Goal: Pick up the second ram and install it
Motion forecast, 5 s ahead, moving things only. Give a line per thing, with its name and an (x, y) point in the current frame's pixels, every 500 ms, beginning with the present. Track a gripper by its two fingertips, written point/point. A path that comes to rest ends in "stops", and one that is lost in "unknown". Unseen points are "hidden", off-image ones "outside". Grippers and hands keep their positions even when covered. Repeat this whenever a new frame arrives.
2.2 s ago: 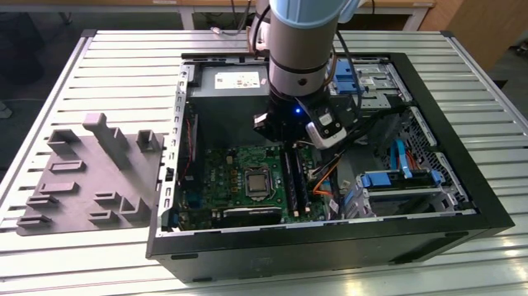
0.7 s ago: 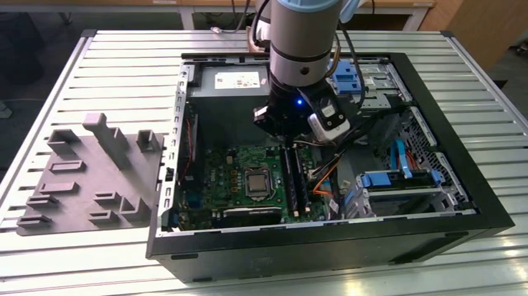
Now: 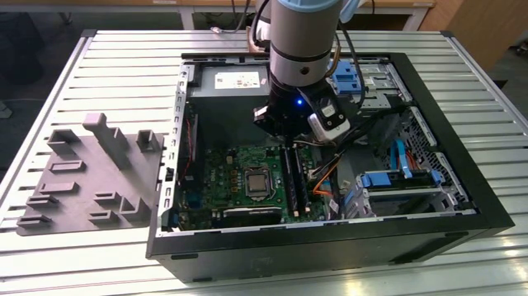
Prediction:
gripper: (289, 145)/(289, 145) (289, 146)/(289, 146) (289, 148)/(289, 148) (290, 149)/(289, 149) (290, 149)/(289, 149) (290, 150)/(289, 150) (290, 151)/(290, 151) (290, 152)/(290, 152) (290, 153)/(290, 153) stops

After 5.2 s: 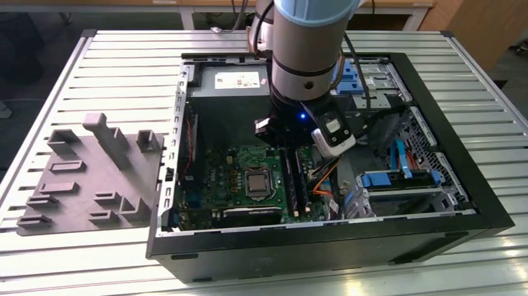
gripper: (291, 157)/(291, 157) (291, 159)/(291, 159) (292, 161)/(291, 161) (292, 164)/(292, 164) (293, 166)/(292, 166) (293, 168)/(293, 168) (293, 171)/(293, 171) (294, 173)/(293, 173) (294, 175)/(294, 175) (295, 177)/(294, 177) (295, 179)/(294, 179)

